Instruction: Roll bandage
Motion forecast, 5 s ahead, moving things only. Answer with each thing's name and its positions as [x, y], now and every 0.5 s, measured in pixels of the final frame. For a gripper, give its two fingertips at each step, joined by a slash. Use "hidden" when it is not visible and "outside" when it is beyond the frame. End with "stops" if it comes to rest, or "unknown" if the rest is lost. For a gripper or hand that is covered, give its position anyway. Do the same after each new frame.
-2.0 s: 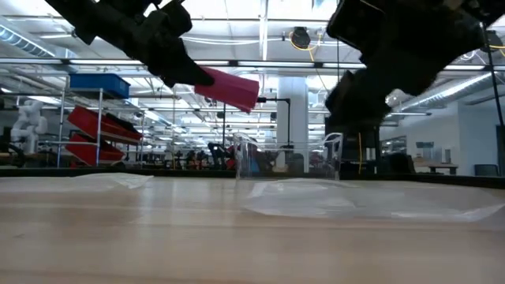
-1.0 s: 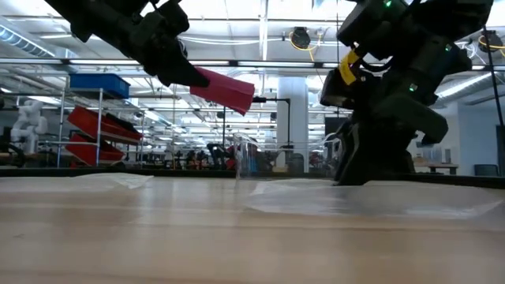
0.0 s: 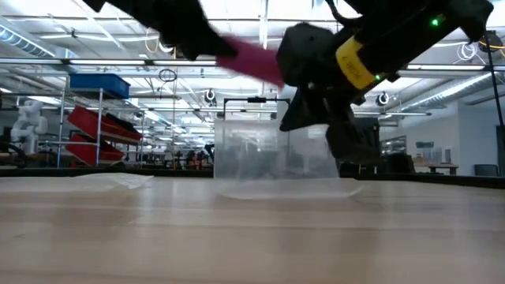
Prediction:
pink rolled bandage: [253, 62] [245, 83] [243, 80] [238, 87] [237, 86] [237, 90] [236, 95] [236, 100] [242, 104] [248, 105] [258, 95]
clear plastic zip bag: [279, 159] [275, 150] [273, 148] [293, 148] [293, 149] [296, 145] [300, 140] [305, 135] [309, 131] [313, 128] [319, 124]
robot's left gripper: [234, 59]/[234, 59] [232, 64]/[231, 64] [223, 73]/[223, 72] [218, 82]/[217, 82] [218, 77]/[217, 76] [219, 78]/[219, 78] [218, 94]/[217, 94] [216, 93]/[214, 94] [228, 108]/[225, 109] [232, 92]/[221, 94] [238, 81]/[237, 81]
robot's right gripper: [283, 125]/[283, 125] [284, 112]/[284, 112] [280, 107]/[280, 107] [282, 99]/[282, 99] [278, 101]/[278, 101] [281, 98]/[281, 98] [276, 93]/[276, 93] [273, 95]/[273, 95] [259, 90]/[259, 90] [272, 91]/[272, 91] [283, 91]/[283, 91]

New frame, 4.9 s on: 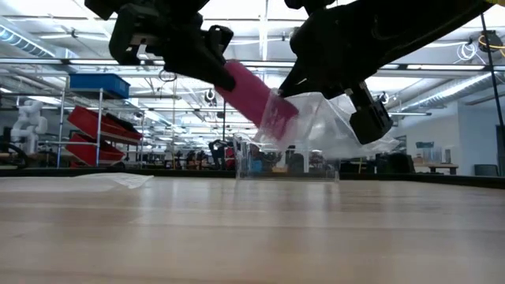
pink rolled bandage: [256, 99] [266, 77] [264, 54] [259, 84] [251, 88] [245, 92] [241, 92] [238, 93] [239, 90] [244, 81] [249, 73]
clear plastic zip bag: [317, 128] [328, 106] [331, 99] [269, 150] [254, 182] [239, 192] [237, 192] [236, 192] [246, 180] [270, 149] [294, 118]
robot's left gripper: [237, 83]/[235, 83] [244, 59]/[243, 59] [240, 38]/[239, 37] [239, 71]/[238, 71] [231, 73]/[230, 73] [227, 77]/[226, 77] [225, 78]/[225, 78] [221, 77]/[220, 77] [223, 76]/[222, 75] [237, 51]/[236, 51] [233, 58]/[233, 58]
robot's right gripper: [281, 92]/[281, 92] [296, 74]/[296, 74] [296, 73]/[296, 73] [285, 123]/[285, 116] [325, 124]/[324, 112] [338, 104]/[342, 107] [311, 153]/[315, 160] [297, 190]/[300, 192] [297, 182]/[297, 182] [307, 91]/[307, 91] [327, 64]/[327, 64]

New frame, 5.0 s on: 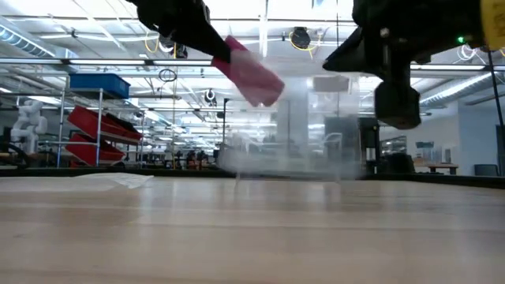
pink rolled bandage: [249, 73] [243, 74] [241, 76] [241, 77] [240, 77] [240, 78] [245, 61] [250, 45] [252, 49] [241, 55] [241, 52]
clear plastic zip bag: [294, 118] [295, 171] [329, 188] [341, 194] [333, 192] [324, 182] [312, 169] [292, 148] [283, 134] [280, 137] [275, 134]
robot's left gripper: [233, 58]/[233, 58] [229, 61]/[229, 61] [227, 63]/[227, 63] [227, 63]/[226, 64] [226, 64]/[226, 64] [226, 64]/[226, 64] [229, 50]/[228, 50] [231, 32]/[230, 32] [233, 34]/[231, 35] [226, 43]/[225, 44] [225, 42]/[224, 43]
robot's right gripper: [327, 64]/[327, 64] [341, 151]/[341, 151] [389, 202]/[384, 197] [389, 166]/[365, 160] [365, 198]/[357, 188] [353, 209]/[353, 209] [330, 148]/[330, 148] [296, 112]/[296, 112] [287, 86]/[287, 86] [283, 92]/[283, 92] [275, 87]/[275, 87]

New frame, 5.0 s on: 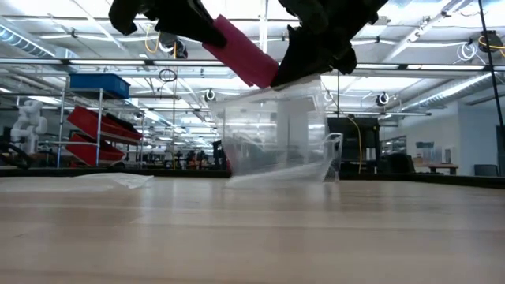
pink rolled bandage: [241, 52] [235, 62] [230, 61] [229, 53] [232, 48] [239, 45] [233, 50] [226, 85] [217, 104] [212, 117] [222, 98]
clear plastic zip bag: [275, 134] [282, 125] [291, 105] [292, 105] [289, 113] [292, 160] [294, 182] [294, 182] [296, 182] [302, 180] [290, 165]
robot's left gripper: [225, 42]/[224, 43] [214, 55]/[213, 57] [215, 53]/[214, 54] [216, 46]/[216, 48] [218, 39]/[218, 40] [228, 28]/[228, 30] [218, 40]/[218, 42] [216, 75]/[216, 76] [204, 93]/[204, 94] [198, 111]/[198, 112] [199, 111]/[199, 111]
robot's right gripper: [275, 87]/[275, 87] [271, 73]/[271, 73] [257, 60]/[257, 60] [256, 59]/[256, 59] [267, 73]/[267, 73] [268, 74]/[268, 74] [313, 121]/[313, 121] [289, 137]/[290, 132] [278, 165]/[277, 158] [280, 188]/[274, 180] [285, 181]/[285, 181]

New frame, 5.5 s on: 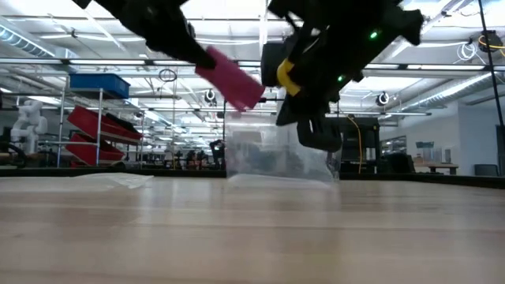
pink rolled bandage: [231, 79] [238, 63] [230, 79] [230, 72] [231, 67] [233, 65] [234, 64] [235, 65] [238, 66] [248, 50] [254, 53]
clear plastic zip bag: [278, 151] [270, 137] [272, 128] [270, 135] [265, 142] [258, 148] [251, 155] [250, 152] [254, 145] stops
robot's left gripper: [214, 65]/[213, 65] [219, 50]/[218, 50] [214, 68]/[214, 68] [215, 59]/[215, 59] [218, 54]/[217, 54] [219, 51]/[218, 50] [219, 51]/[218, 50] [215, 57]/[215, 57] [216, 54]/[215, 53] [229, 55]/[228, 54] [231, 46]/[230, 44]
robot's right gripper: [280, 121]/[280, 121] [281, 102]/[281, 102] [282, 84]/[282, 84] [293, 95]/[293, 95] [272, 140]/[272, 140] [271, 147]/[271, 147] [270, 147]/[270, 147] [270, 147]/[270, 147] [280, 122]/[280, 122] stops

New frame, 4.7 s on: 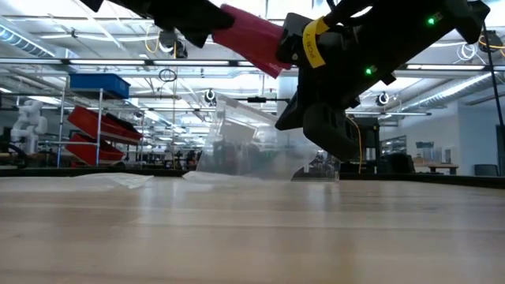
pink rolled bandage: [253, 40] [255, 62] [256, 74] [255, 73] [252, 83] [249, 94] [248, 94] [245, 94] stops
clear plastic zip bag: [256, 144] [258, 142] [264, 139] [283, 137] [302, 134] [303, 143] [301, 171] [309, 186] [309, 185] [300, 184] [291, 183]
robot's left gripper: [234, 27]/[232, 25] [234, 61]/[233, 60] [236, 67]/[235, 66] [234, 74]/[233, 73] [227, 90]/[227, 90] [231, 85]/[230, 84] [229, 86]/[229, 86] stops
robot's right gripper: [280, 124]/[280, 124] [276, 115]/[276, 115] [282, 105]/[282, 105] [287, 92]/[287, 91] [293, 74]/[293, 74] [292, 84]/[292, 84] [321, 175]/[318, 169] [330, 176]/[325, 163] [335, 198]/[328, 185] [328, 193]/[322, 180] [318, 183]/[314, 170]

